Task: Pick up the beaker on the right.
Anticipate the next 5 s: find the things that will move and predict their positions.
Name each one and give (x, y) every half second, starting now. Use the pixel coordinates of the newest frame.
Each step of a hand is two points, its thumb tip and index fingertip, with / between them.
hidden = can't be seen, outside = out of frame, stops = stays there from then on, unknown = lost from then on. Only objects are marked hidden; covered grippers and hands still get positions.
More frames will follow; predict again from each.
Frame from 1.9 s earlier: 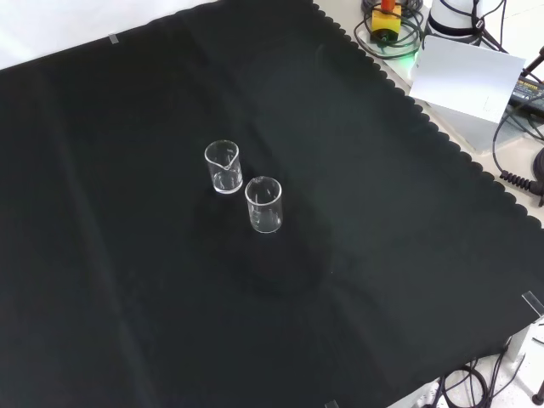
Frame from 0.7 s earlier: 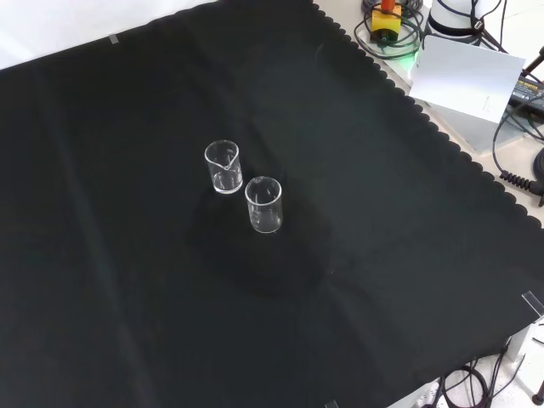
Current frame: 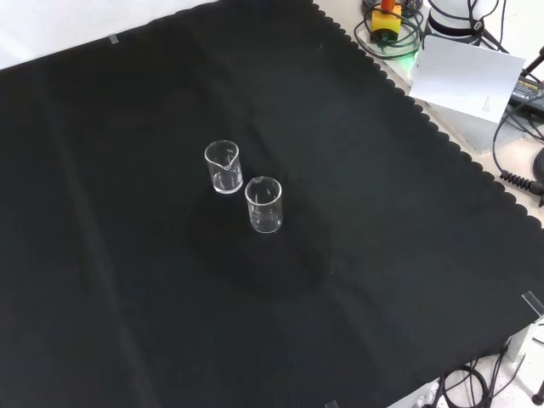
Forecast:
white robot hand: outside (236, 35)/(178, 23) (230, 55)/(173, 46) (227, 73)/(166, 65) (234, 111)/(177, 111) (241, 119)/(182, 123) (243, 127)/(183, 133) (244, 135)/(184, 144) (247, 143)/(186, 154) (250, 147)/(190, 160) (249, 149)/(190, 164)

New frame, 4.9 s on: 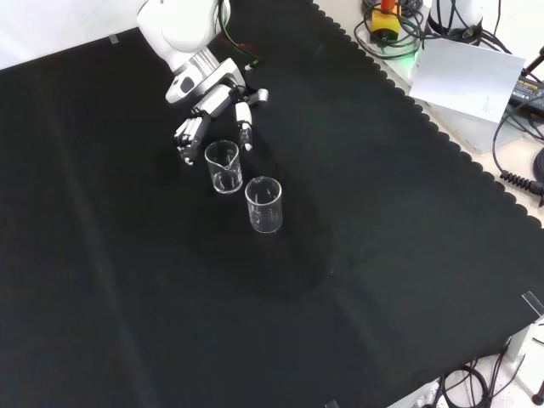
white robot hand: (248, 149)/(190, 163) (250, 152)/(192, 167) (251, 156)/(195, 171) (252, 158)/(195, 173) (251, 160)/(193, 174) (248, 163)/(193, 176) (246, 166)/(194, 178) (247, 167)/(196, 180) (247, 170)/(196, 183) (248, 171)/(199, 184) (246, 167)/(204, 178)

